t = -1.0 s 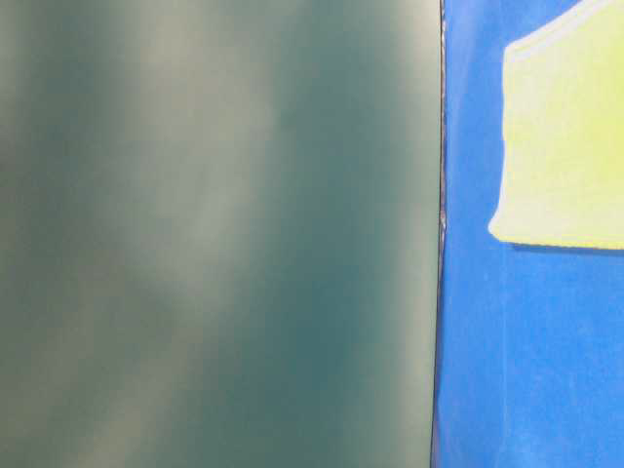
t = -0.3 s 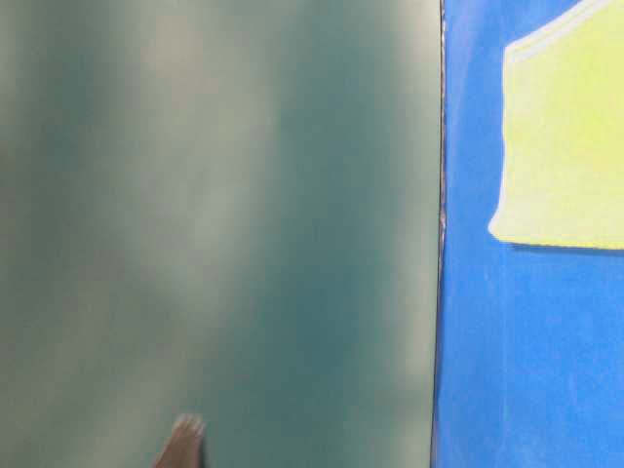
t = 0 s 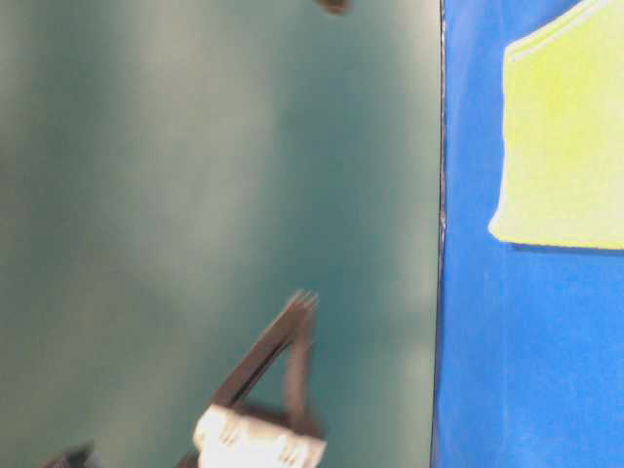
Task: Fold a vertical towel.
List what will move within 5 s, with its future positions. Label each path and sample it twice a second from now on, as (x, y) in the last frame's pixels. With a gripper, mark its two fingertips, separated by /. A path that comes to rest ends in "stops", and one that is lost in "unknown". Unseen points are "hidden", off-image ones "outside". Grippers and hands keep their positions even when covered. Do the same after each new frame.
yellow towel: (565, 133) (565, 133) (565, 134) (563, 136) (546, 138) (524, 136) (515, 129) (539, 123) (578, 121) stops
robot's left gripper: (292, 313)/(295, 306) (436, 242)/(462, 211) (482, 236)/(509, 205) (499, 224)/(505, 218) (436, 216)/(441, 211) (419, 222)/(423, 217) (372, 229)/(377, 225) (461, 239)/(468, 238) (603, 230)/(615, 228) (610, 219)/(622, 217) (582, 225)/outside
robot's right gripper: (343, 13)/(335, 11) (479, 65)/(452, 49) (518, 87)/(489, 67) (513, 77)/(501, 70) (470, 78)/(460, 69) (437, 84)/(428, 75) (375, 42)/(368, 38) outside outside outside outside

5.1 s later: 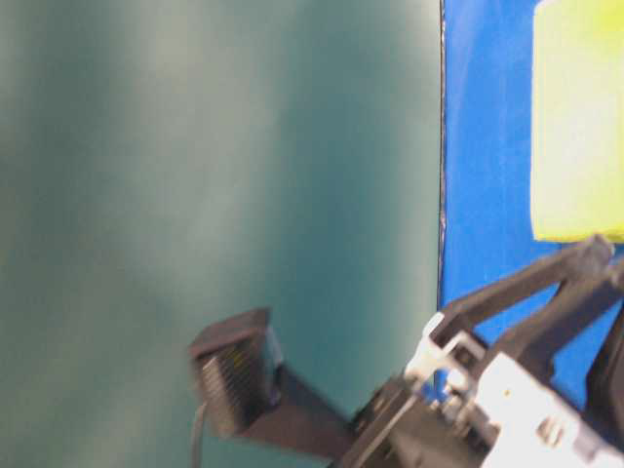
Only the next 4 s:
robot's left gripper: (581, 237)/outside (328, 312)/(339, 354) (118, 465)/outside outside outside outside outside stops

